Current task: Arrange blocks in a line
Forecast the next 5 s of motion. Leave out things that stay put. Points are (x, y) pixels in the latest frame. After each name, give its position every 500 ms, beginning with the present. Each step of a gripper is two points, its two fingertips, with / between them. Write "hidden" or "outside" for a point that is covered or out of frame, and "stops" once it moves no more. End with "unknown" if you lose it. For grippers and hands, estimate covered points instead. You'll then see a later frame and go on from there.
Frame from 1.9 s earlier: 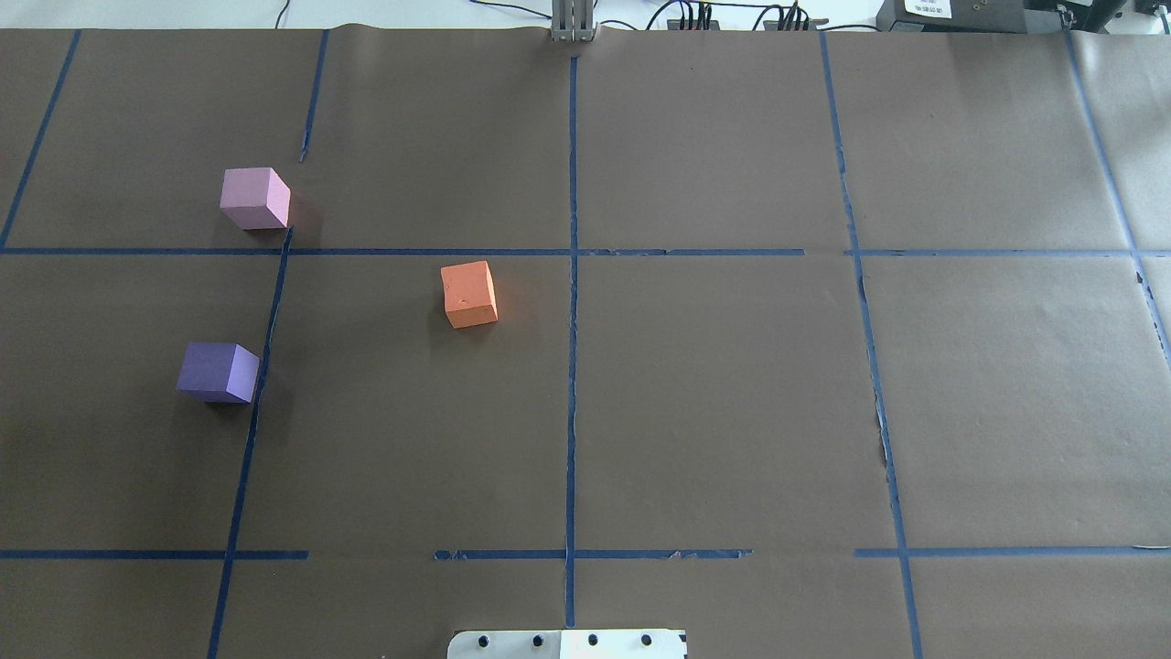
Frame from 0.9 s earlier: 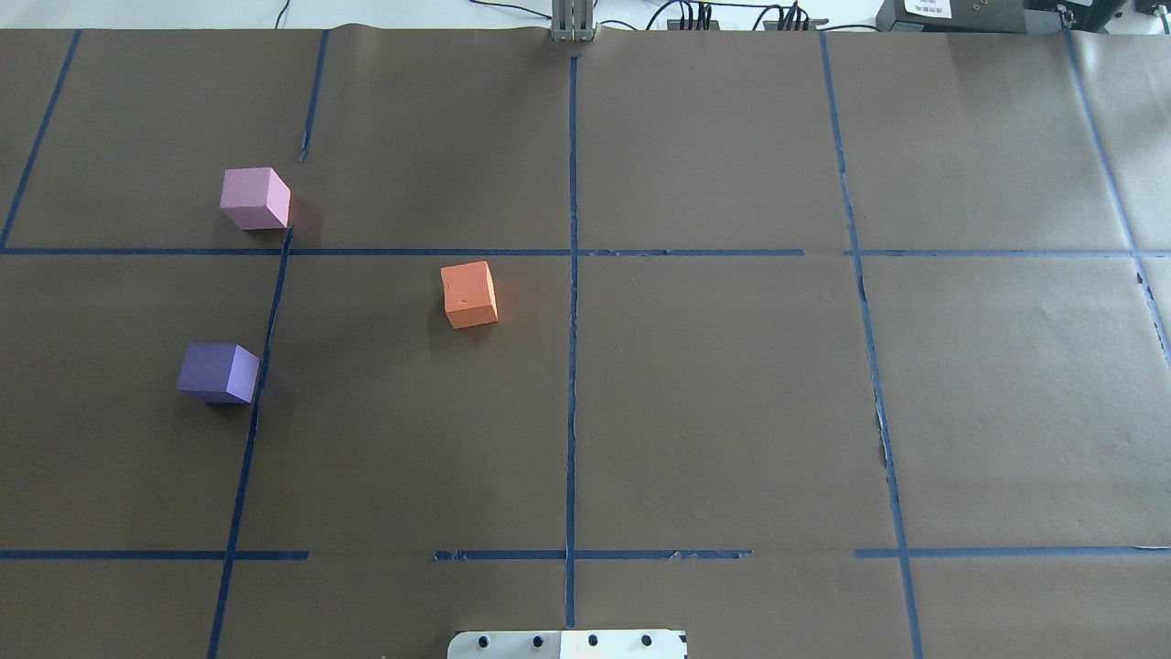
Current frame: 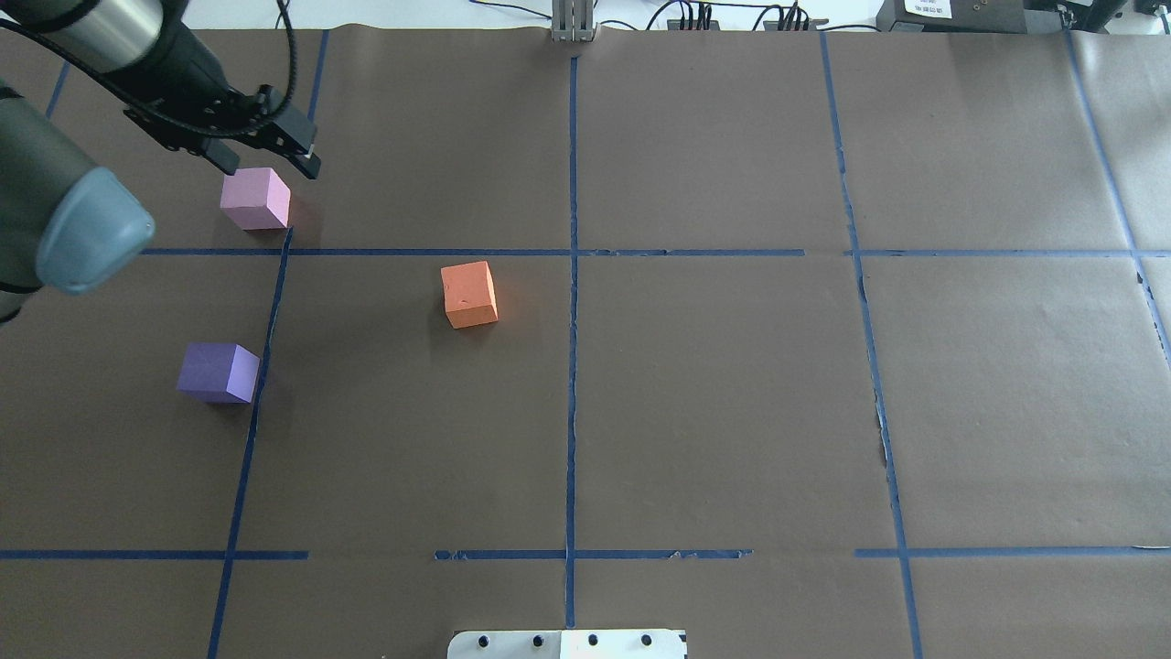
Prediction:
orange block: (468, 293) (468, 293) (468, 293) (468, 293) (468, 293) (469, 293) (469, 293) (469, 293) (448, 286) (426, 279) (388, 271)
robot's left gripper: (238, 169)/(312, 173) (348, 232)/(424, 231) (423, 277)/(496, 272) (430, 267)/(499, 263) (425, 280)/(493, 278) (430, 288)/(498, 285) (438, 301)/(504, 296) (441, 307)/(504, 302) (453, 296)/(493, 292) (426, 295)/(469, 291) (360, 262)/(401, 263)

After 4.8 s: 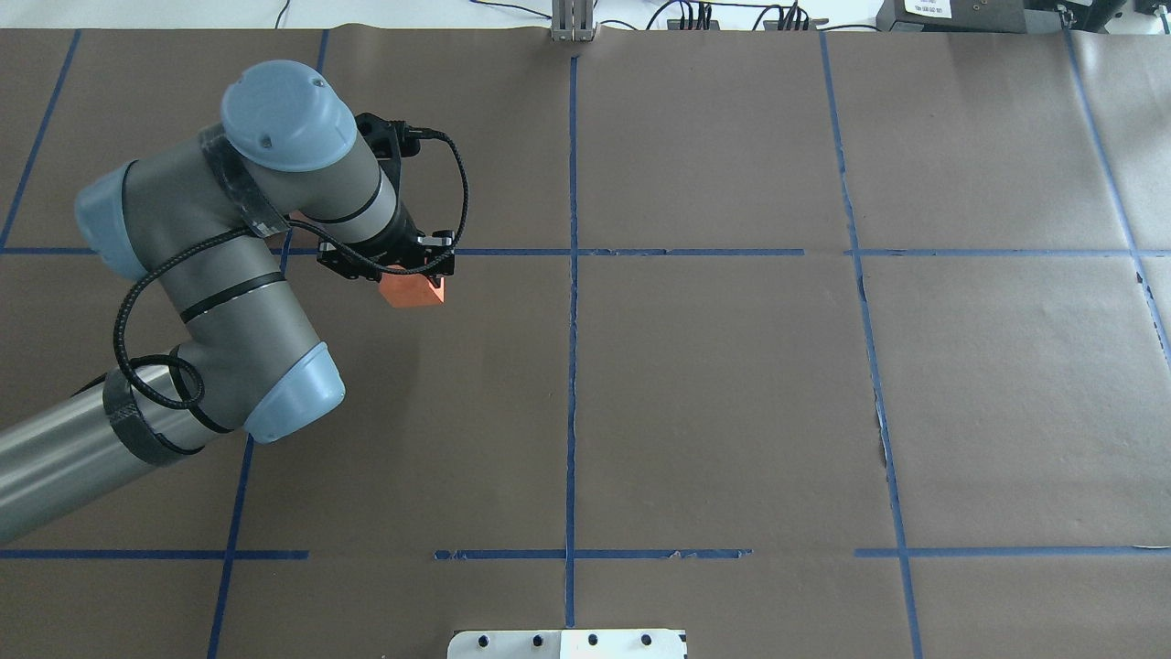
orange block: (412, 275) (345, 265) (279, 255) (232, 253) (228, 262) (227, 266) (229, 269) (232, 271) (237, 277) stops
robot's left gripper: (391, 284)/(434, 283) (298, 234)/(338, 238) (225, 241)/(266, 246) (211, 264)/(251, 267) (211, 271)/(250, 274) (209, 274)/(247, 278) (212, 278)/(250, 282) (205, 276)/(257, 281) (197, 272)/(265, 280) (200, 242)/(270, 251) (70, 136)/(146, 160)

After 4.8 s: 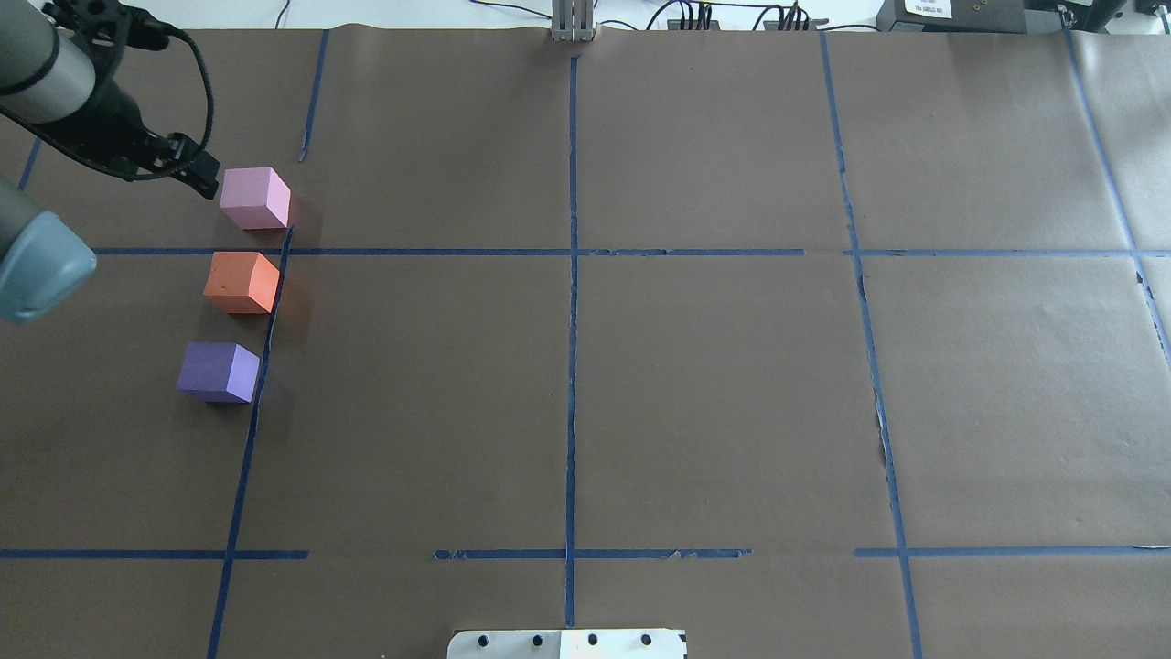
robot's left gripper: (135, 175)/(209, 193) outside outside outside outside outside stops

